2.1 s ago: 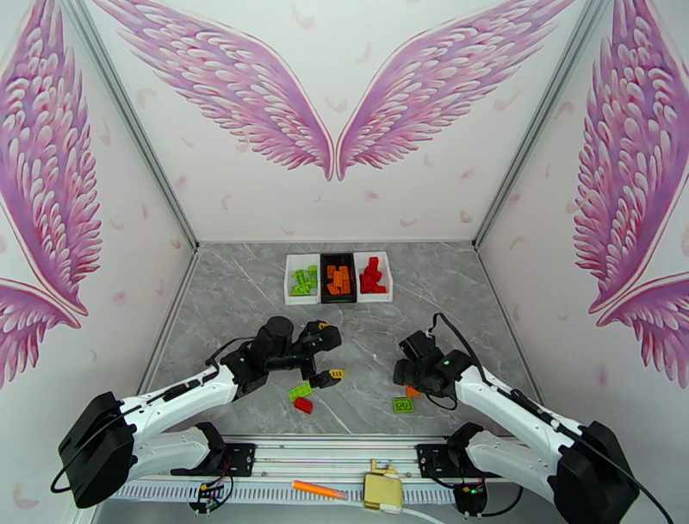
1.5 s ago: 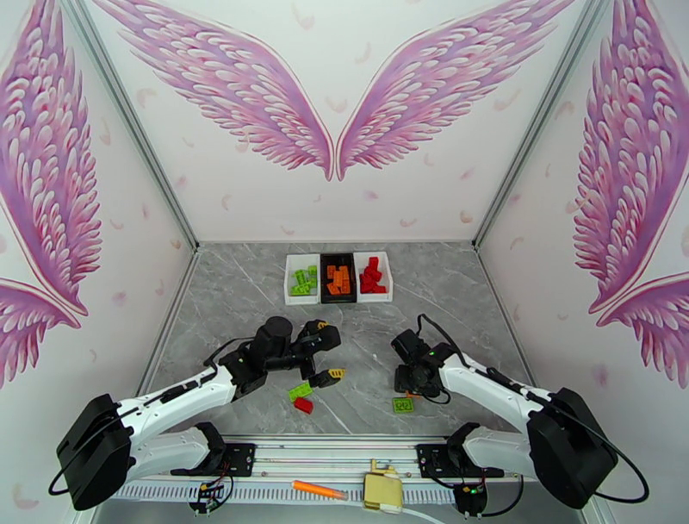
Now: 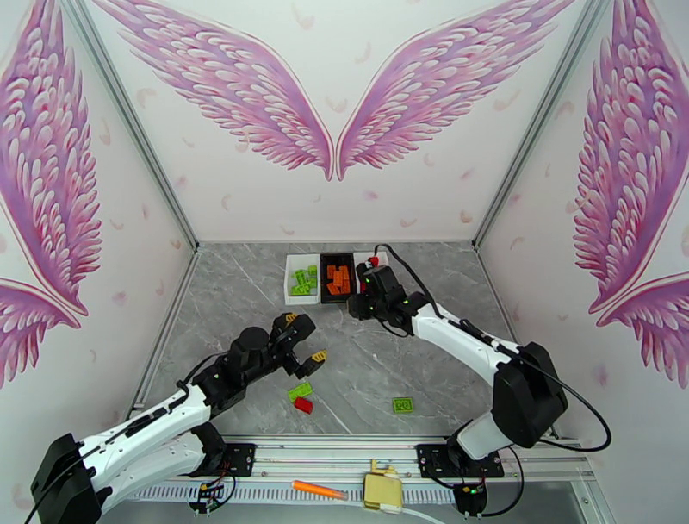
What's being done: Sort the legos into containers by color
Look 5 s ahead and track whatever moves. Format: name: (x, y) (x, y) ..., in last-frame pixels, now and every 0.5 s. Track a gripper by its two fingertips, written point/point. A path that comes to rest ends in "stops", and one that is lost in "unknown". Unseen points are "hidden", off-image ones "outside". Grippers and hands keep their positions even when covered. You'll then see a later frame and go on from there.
green lego brick: (403, 405) (403, 405) (403, 405) (403, 405) (403, 405) (403, 405) (403, 405) (402, 400) (394, 384) hidden hidden
left gripper: (326, 354)/(297, 315) (323, 347)/(290, 312) (322, 344)/(288, 312) (326, 352)/(295, 315) (335, 369)/(311, 325) (338, 374)/(317, 329) (340, 379)/(322, 332) (340, 379)/(322, 332) (334, 374)/(312, 329) (323, 370)/(294, 328) (320, 366)/(285, 328)
right gripper: (354, 311)/(368, 307) (336, 286)/(352, 282) (329, 273)/(348, 270) (334, 287)/(365, 284) (352, 325)/(388, 323) (367, 358)/(402, 356) (381, 392)/(415, 389) (390, 398)/(413, 397) (372, 369)/(396, 368) (331, 314)/(351, 309) (300, 286)/(319, 280)

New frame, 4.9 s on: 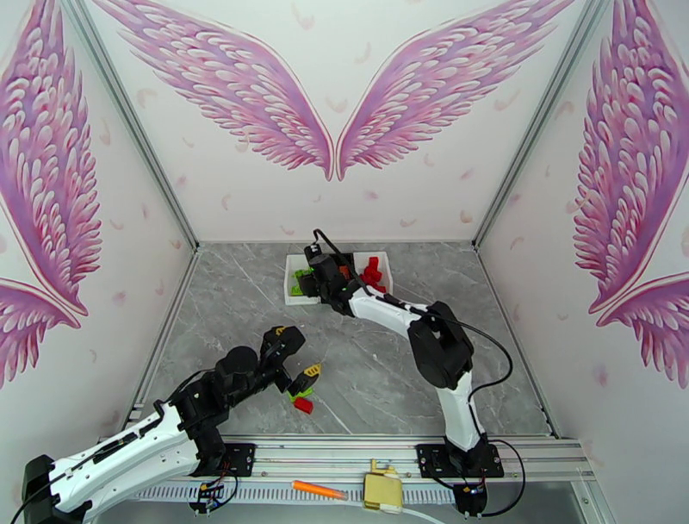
left gripper: (321, 368)/(287, 328) (315, 360)/(277, 328) (320, 368)/(277, 346) (322, 401)/(286, 379) (316, 416)/(293, 390) (312, 418)/(297, 394) (309, 410)/(300, 394) (313, 363)/(300, 356) (334, 305)/(322, 299) (368, 273)/(357, 268) (376, 268)/(365, 263)
right gripper: (301, 287)/(319, 281) (294, 280)/(319, 274) (307, 281)/(339, 275) (327, 295)/(361, 290) (331, 299)/(365, 294) (331, 301)/(367, 296) (334, 304)/(370, 299) (347, 305)/(384, 301) (366, 309)/(407, 308) (373, 312)/(415, 312) (375, 313)/(417, 314)

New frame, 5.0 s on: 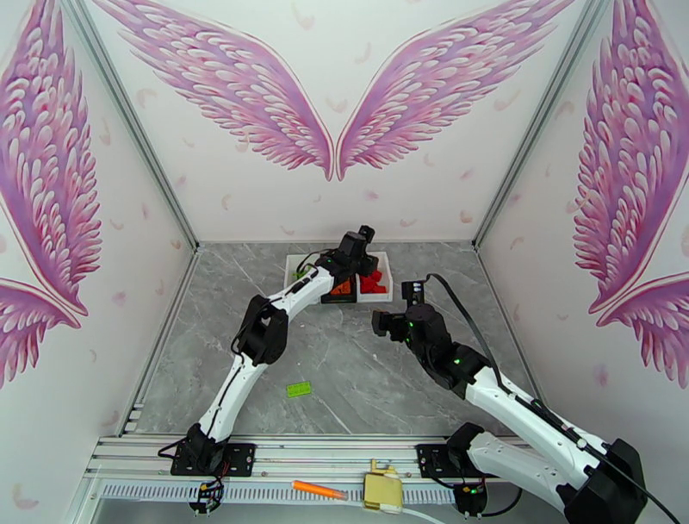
long green lego brick: (299, 389) (299, 389) (299, 389) (299, 389) (299, 389) (300, 390) (304, 382) (305, 347) (301, 315) hidden hidden
left gripper: (376, 268)/(365, 263) (376, 275)/(350, 260) (343, 324)/(322, 298) (319, 372)/(307, 345) (300, 402)/(295, 376) (300, 400)/(296, 380) (304, 388)/(299, 376) (309, 354)/(300, 344) (307, 309)/(295, 303) (306, 282)/(294, 278) (310, 271)/(290, 269)
right gripper: (375, 313)/(417, 314) (377, 312)/(419, 313) (371, 325)/(411, 315) (358, 354)/(389, 331) (353, 365)/(380, 337) (353, 365)/(380, 337) (352, 364)/(379, 336) (346, 352)/(375, 323) (335, 330)/(366, 303) (327, 318)/(357, 293) (327, 315)/(357, 291)

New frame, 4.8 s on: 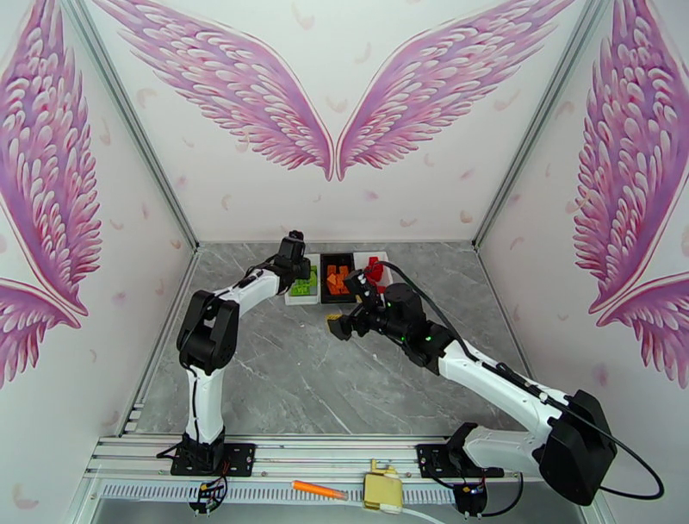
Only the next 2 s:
left gripper: (306, 273)/(294, 271) (310, 269)/(279, 267) (288, 270)/(250, 269) (268, 291)/(228, 291) (248, 312)/(206, 313)
right gripper: (327, 317)/(357, 292) (329, 311)/(361, 289) (346, 300)/(380, 284) (377, 301)/(414, 294) (407, 303)/(448, 303)

